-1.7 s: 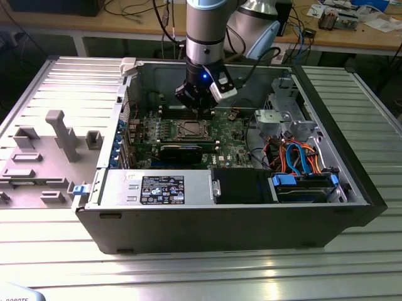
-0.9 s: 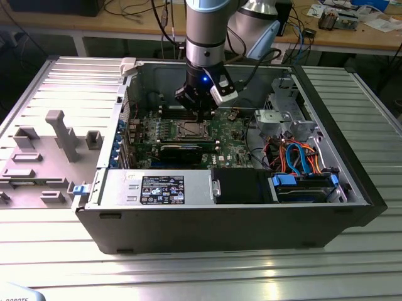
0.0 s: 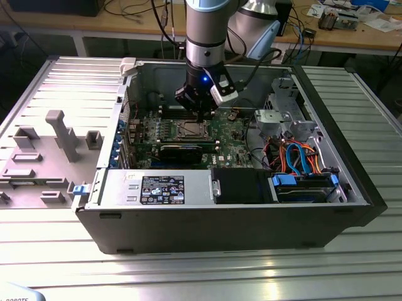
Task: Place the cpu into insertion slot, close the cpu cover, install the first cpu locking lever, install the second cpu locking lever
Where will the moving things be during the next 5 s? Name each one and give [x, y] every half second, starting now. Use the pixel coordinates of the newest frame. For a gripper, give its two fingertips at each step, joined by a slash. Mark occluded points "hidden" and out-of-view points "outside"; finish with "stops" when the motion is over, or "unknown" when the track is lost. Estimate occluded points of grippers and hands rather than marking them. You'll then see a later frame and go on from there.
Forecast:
gripper: [200, 121]/[200, 121] [200, 119]/[200, 119] [200, 119]/[200, 119] [200, 119]/[200, 119] [200, 119]/[200, 119] [200, 121]/[200, 121] [201, 126]/[201, 126] [200, 126]/[200, 126] [200, 129]/[200, 129] [195, 132]/[195, 132] [194, 132]/[194, 132]

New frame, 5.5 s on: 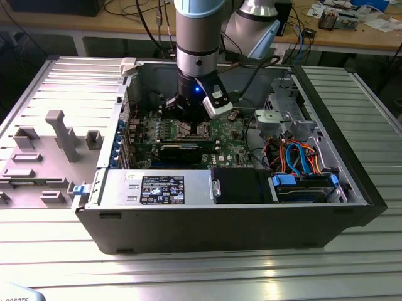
metal CPU locking lever: [198, 134] [198, 134] [198, 134] [197, 135] [196, 136] [194, 137] [193, 138] [192, 138] stops
gripper: [194, 132]/[194, 132] [194, 132]/[194, 132] [194, 132]/[193, 132] [193, 132]/[193, 132] [192, 134]/[191, 134] [189, 135]/[188, 135] [186, 135]/[186, 135] [183, 136]/[183, 136] [182, 138]/[181, 138] [177, 138]/[177, 138] [177, 139]/[177, 139]

